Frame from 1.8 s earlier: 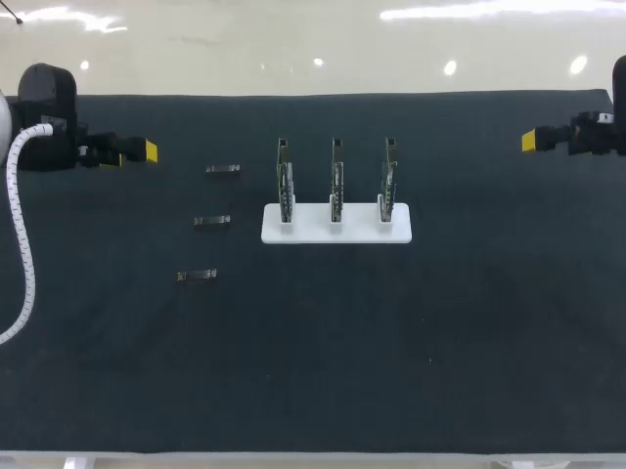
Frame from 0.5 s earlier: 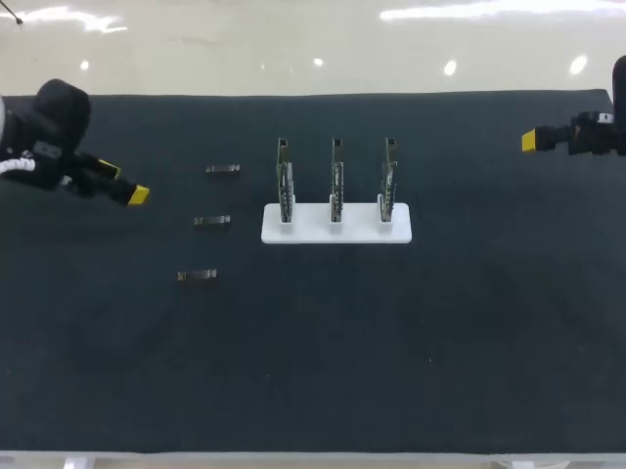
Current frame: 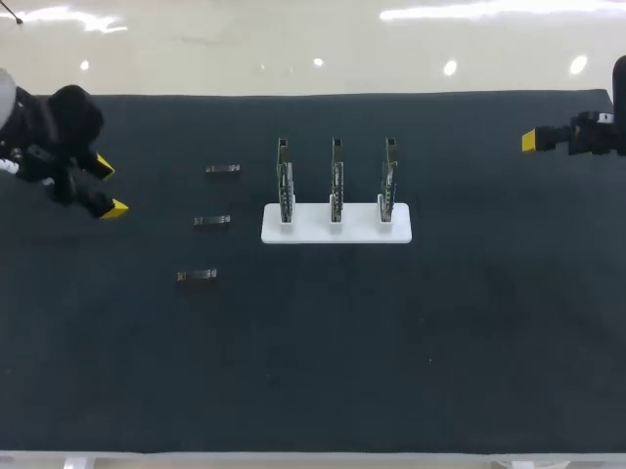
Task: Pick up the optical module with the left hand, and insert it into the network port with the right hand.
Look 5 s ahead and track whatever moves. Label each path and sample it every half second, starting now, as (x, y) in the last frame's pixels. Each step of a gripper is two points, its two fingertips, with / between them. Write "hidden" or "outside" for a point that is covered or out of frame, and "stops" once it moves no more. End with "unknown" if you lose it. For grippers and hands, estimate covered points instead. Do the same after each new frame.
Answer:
robot's left gripper: (106, 170)/(123, 217) (105, 162)/(114, 209) (105, 162)/(114, 209) (105, 162)/(114, 209) (105, 162)/(114, 209) (105, 163)/(114, 209) (111, 189)/(108, 239) (153, 216)/(150, 265) (171, 232)/(169, 279) (177, 243)/(177, 290) (180, 250)/(180, 297)
robot's right gripper: (527, 147)/(570, 150) (527, 147)/(570, 150) (492, 139)/(530, 119) (440, 139)/(462, 102) (441, 144)/(446, 105) stops

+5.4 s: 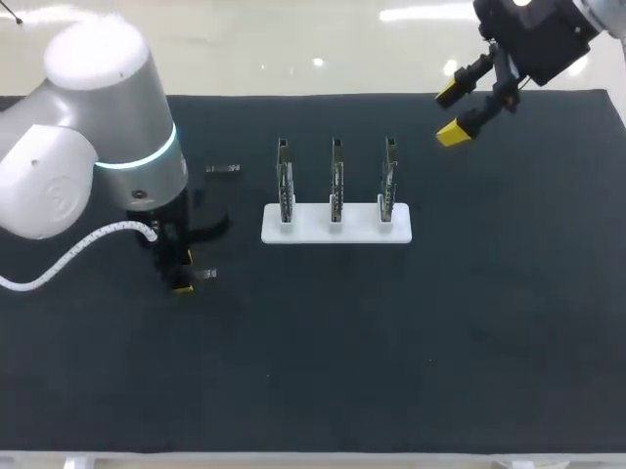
small metal optical module: (197, 276) (199, 272) (179, 231) (149, 186) (120, 153) (121, 152) (162, 150) (204, 143) (245, 129) (269, 123) (280, 123)
robot's left gripper: (184, 258)/(185, 296) (188, 270)/(188, 289) (169, 230)/(169, 250) (138, 182)/(137, 203) (114, 157)/(111, 179) (111, 159)/(109, 181) (154, 151)/(152, 174) (214, 148)/(211, 171) (252, 136)/(249, 156) (284, 129)/(282, 148) (293, 129)/(292, 148)

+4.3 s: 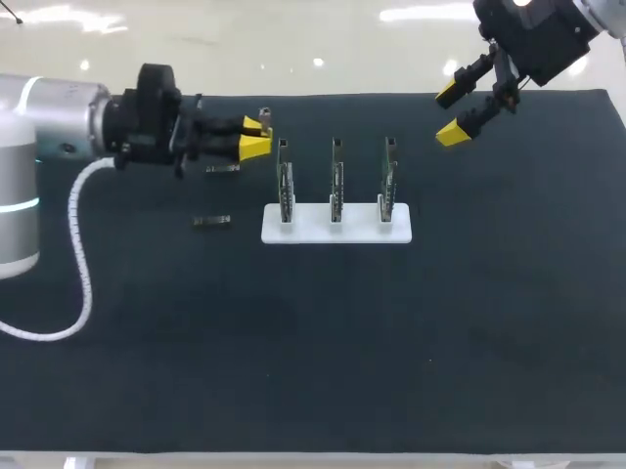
small metal optical module: (265, 123) (276, 123) (286, 123) stops
robot's left gripper: (270, 130)/(268, 149) (293, 129)/(292, 148) (293, 129)/(292, 148) (293, 129)/(292, 148) (293, 129)/(292, 148) (293, 129)/(292, 148) (293, 129)/(292, 148) (293, 129)/(292, 148) (293, 129)/(292, 148) (293, 131)/(292, 150) (294, 122)/(291, 156)
robot's right gripper: (443, 140)/(442, 105) (443, 140)/(442, 105) (443, 140)/(442, 105) (402, 120)/(401, 82) (347, 108)/(347, 70) (308, 128)/(314, 87) (293, 137)/(297, 94) (281, 135)/(285, 106) (284, 129)/(287, 112) (281, 125)/(282, 118) (277, 124)/(278, 117)

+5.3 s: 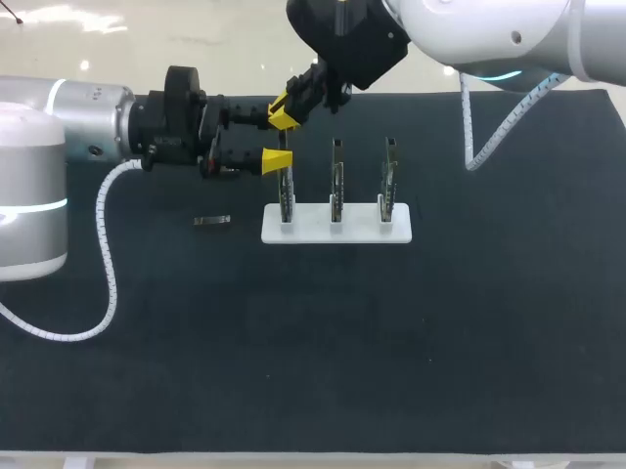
small metal optical module: (285, 127) (284, 127) (285, 129) (288, 128) (287, 123) (287, 121) (278, 118) (274, 116) (277, 115) (279, 120) (280, 122)
robot's left gripper: (294, 117)/(291, 161) (252, 119)/(245, 162) (202, 112)/(193, 157) (186, 94)/(175, 139) stops
robot's right gripper: (276, 123)/(277, 116) (276, 123)/(277, 116) (278, 125)/(279, 118) (280, 125)/(280, 118) (281, 117)/(281, 110) (281, 117)/(281, 110) (266, 113)/(266, 106) (268, 111)/(267, 105) (271, 111)/(270, 105) (273, 116)/(273, 110) (276, 119)/(275, 113)

